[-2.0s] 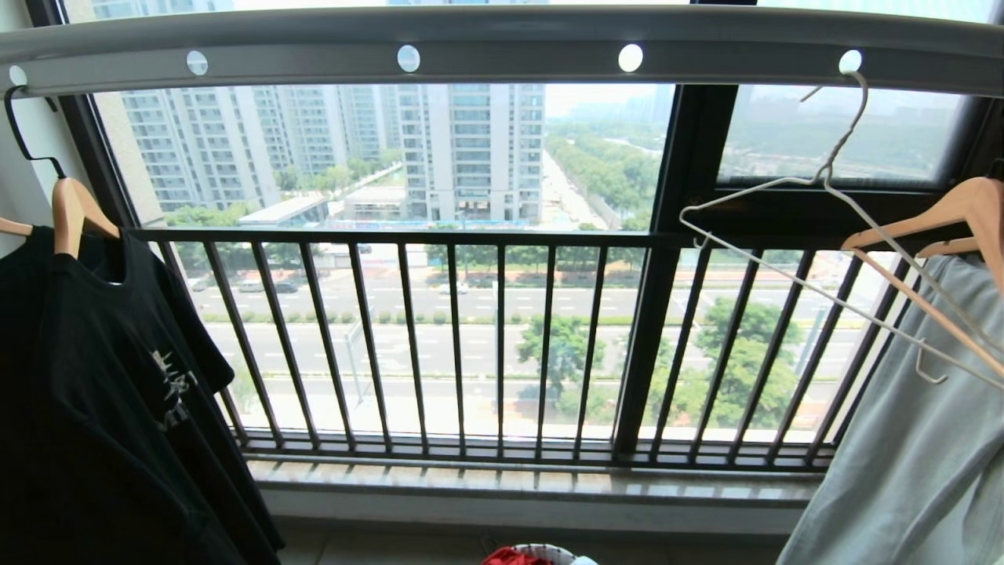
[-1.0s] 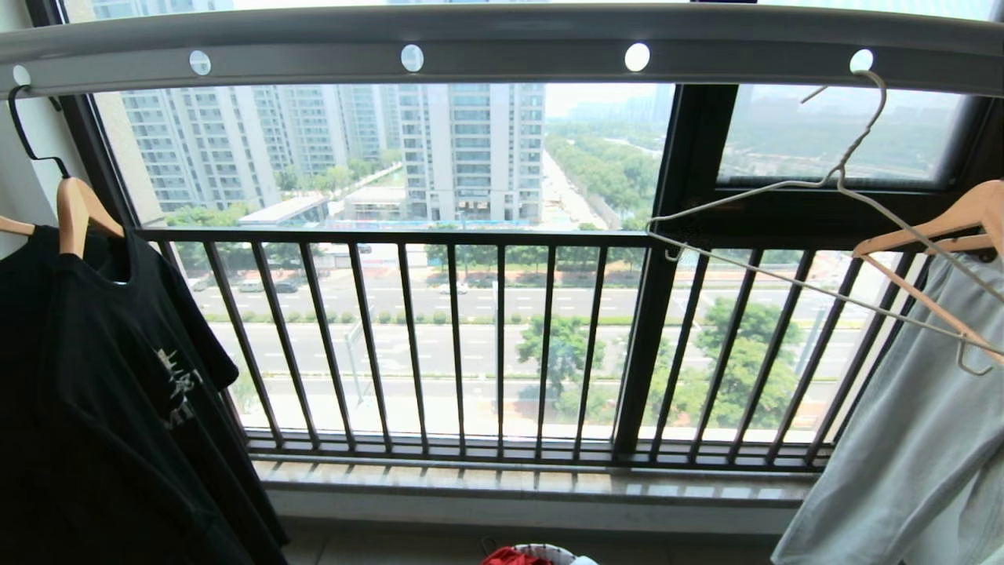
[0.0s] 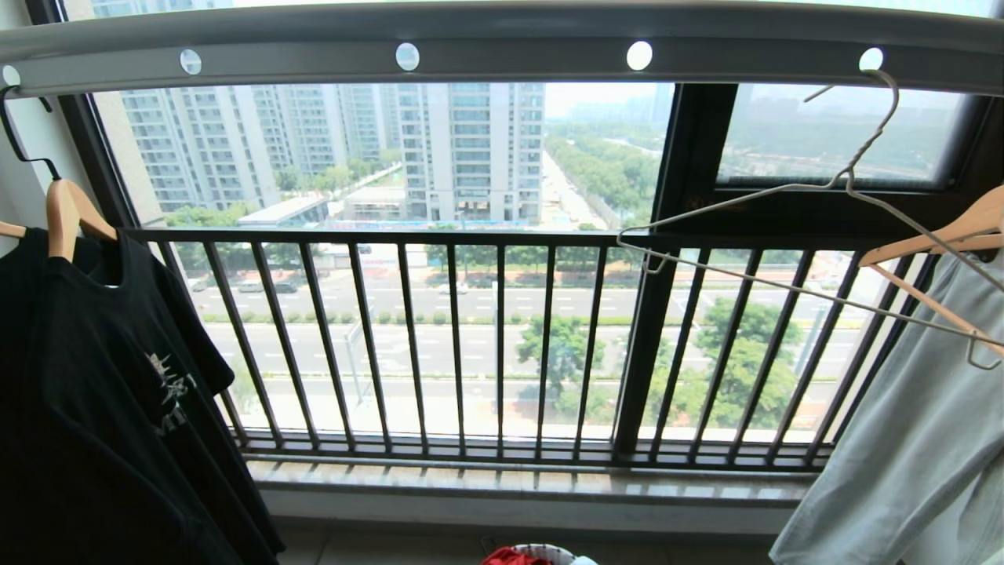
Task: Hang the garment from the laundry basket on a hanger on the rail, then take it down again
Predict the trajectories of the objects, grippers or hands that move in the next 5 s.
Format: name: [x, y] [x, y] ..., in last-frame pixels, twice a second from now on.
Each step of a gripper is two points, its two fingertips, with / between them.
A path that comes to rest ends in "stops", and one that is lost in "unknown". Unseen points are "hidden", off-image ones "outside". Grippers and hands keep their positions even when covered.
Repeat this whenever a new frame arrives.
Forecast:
white wire hanger: [838, 232] [825, 220] [822, 224] [827, 222] [831, 224] [838, 228] [838, 227] [831, 225] [828, 224] [827, 223] [868, 226]
robot's right gripper: outside outside outside [894, 210]/[946, 174] [849, 220]/[894, 187] [831, 246]/[874, 215] [822, 267]/[862, 236] [815, 281]/[854, 251] [811, 287]/[849, 258] [817, 282]/[844, 261] [830, 272]/[835, 268]

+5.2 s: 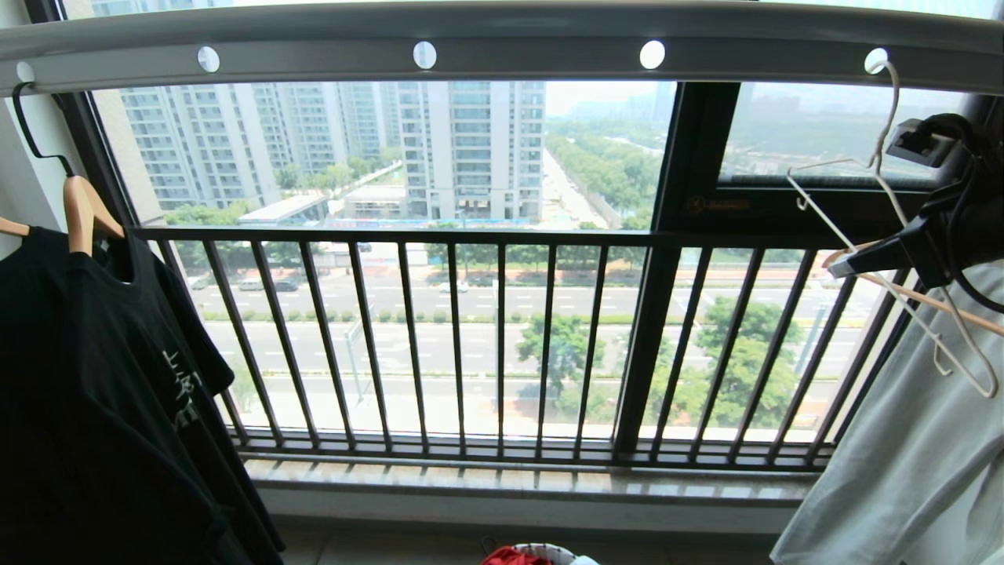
white wire hanger: [886, 228] [895, 225] [910, 217] [947, 183] [943, 193] [936, 206] [924, 243] [898, 295] [845, 319] [809, 345] [775, 392]
robot's right gripper: [830, 272]/[835, 268] [835, 268]/[840, 264] [846, 263]/[851, 259] [861, 257]/[866, 252] [852, 278]/[855, 272] [852, 284]/[854, 279] [877, 314]/[873, 309] [876, 371]/[865, 367] [806, 390]/[795, 385] [794, 410]/[783, 404] [785, 539]/[767, 524]

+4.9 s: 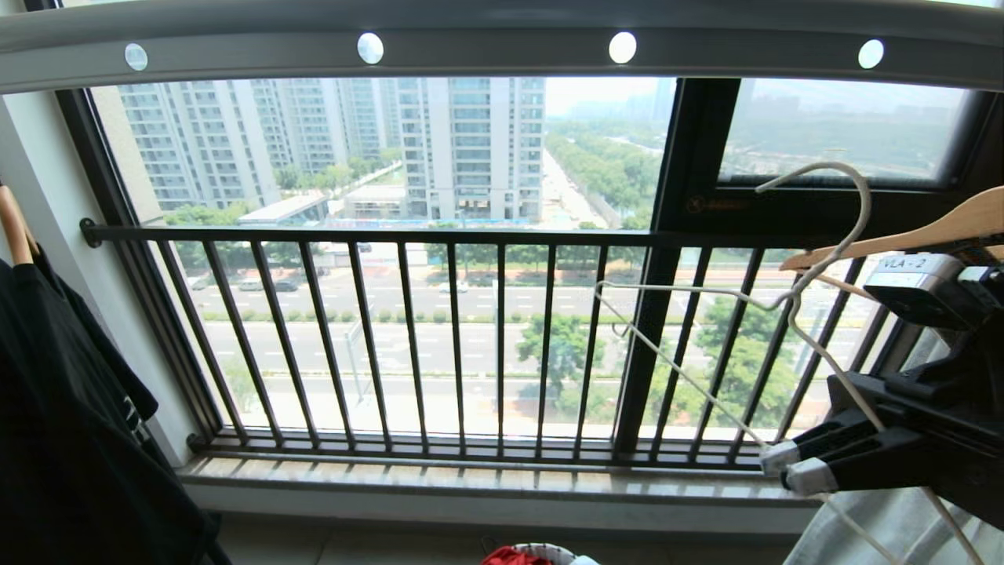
white wire hanger: [788, 370] [740, 450] [734, 446] [730, 436] [727, 426] [734, 416] [740, 406] [749, 399] [757, 396] [764, 392] [769, 389]
red T-shirt: [511, 563] [511, 563] [511, 563] [511, 563] [511, 563] [511, 561] [510, 560] [509, 555] [505, 545] [501, 531] [498, 514]
robot's right gripper: [786, 478]/[771, 467] outside outside outside outside [746, 561]/[733, 544] [745, 542]/[733, 527] [751, 544]/[739, 528] [756, 544]/[744, 528] [761, 538]/[749, 522] [764, 534]/[752, 518]

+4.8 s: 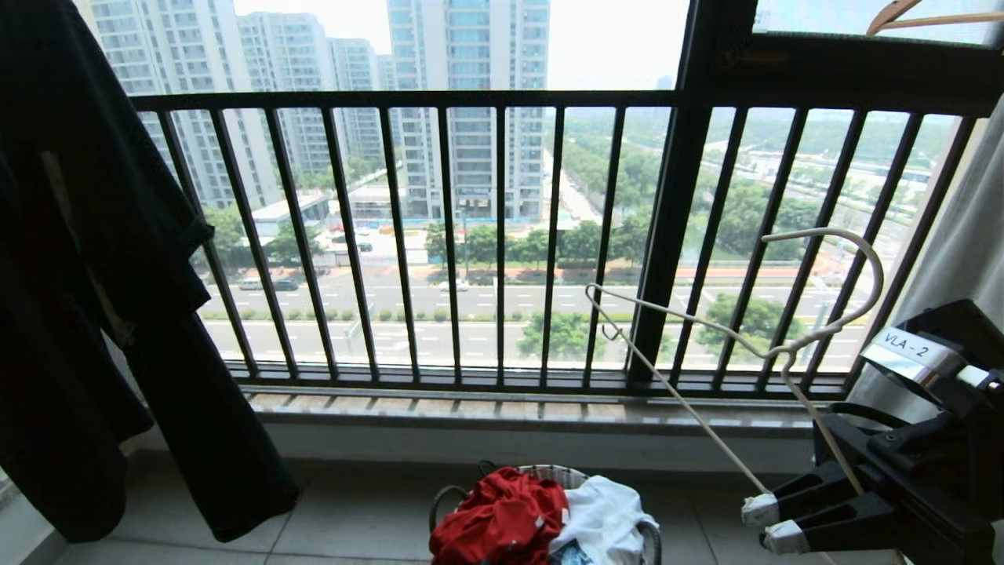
white wire hanger: [769, 389] [770, 389] [775, 386] [780, 383] [787, 376] [803, 367] [818, 361] [834, 355] [843, 353] [850, 352] [859, 350]
red T-shirt: [499, 521] [496, 503] [496, 502] [496, 501] [496, 501] [496, 501] [496, 493] [496, 479] [496, 466] [496, 453] [496, 441]
robot's right gripper: [764, 535]/[751, 519] [764, 533]/[752, 517] [763, 531]/[751, 515] [765, 519]/[754, 503] [763, 511]/[752, 496] [779, 503]/[768, 487] [788, 499]/[777, 483] [802, 495]/[790, 478] [807, 496]/[794, 479] [812, 501]/[800, 483] [820, 504]/[807, 485]

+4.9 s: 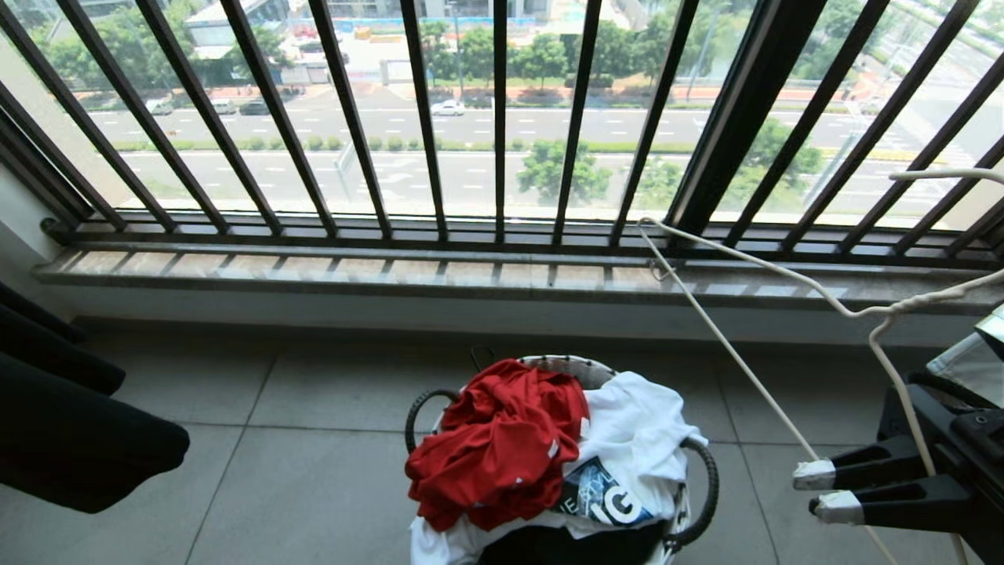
white wire hanger: [858, 350] [861, 350] [865, 348] [867, 342] [869, 335] [868, 322] [858, 316] stops
robot's left gripper: outside outside outside outside [74, 493]/[78, 494] [365, 422]/[368, 423] [471, 417]/[475, 418] [465, 420]/[510, 440] [483, 433]/[532, 455] [505, 467]/[508, 469] [505, 548]/[509, 551]
robot's right gripper: [819, 504]/[806, 485] [821, 507]/[808, 488] [826, 505]/[813, 486] [824, 496]/[811, 478] [824, 485]/[812, 467] [819, 456]/[808, 441] [810, 436]/[800, 422] [808, 430]/[800, 417] [808, 428]/[800, 415] stops

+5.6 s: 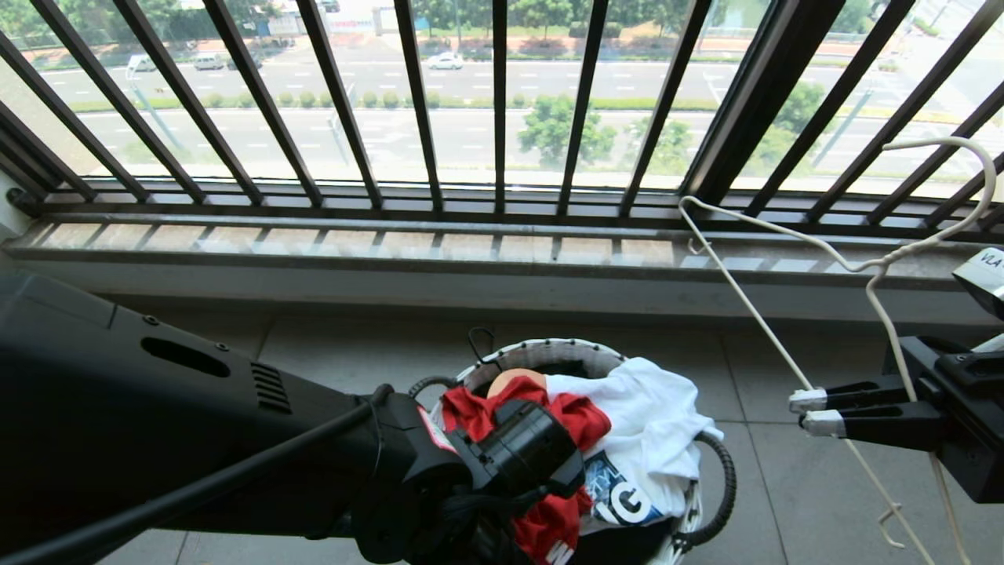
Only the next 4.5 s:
red T-shirt: [515, 468] [510, 469] [505, 471] [502, 472] [502, 471] [502, 470] [501, 470] [500, 471] [500, 468] [496, 453]
robot's left gripper: outside [479, 520]/outside [442, 461]/[513, 511] [461, 446]/[532, 485] [474, 432]/[545, 461] [473, 422]/[549, 453] [476, 434]/[551, 465] [488, 437]/[540, 458] [514, 439]/[517, 440] [493, 391]/[497, 393]

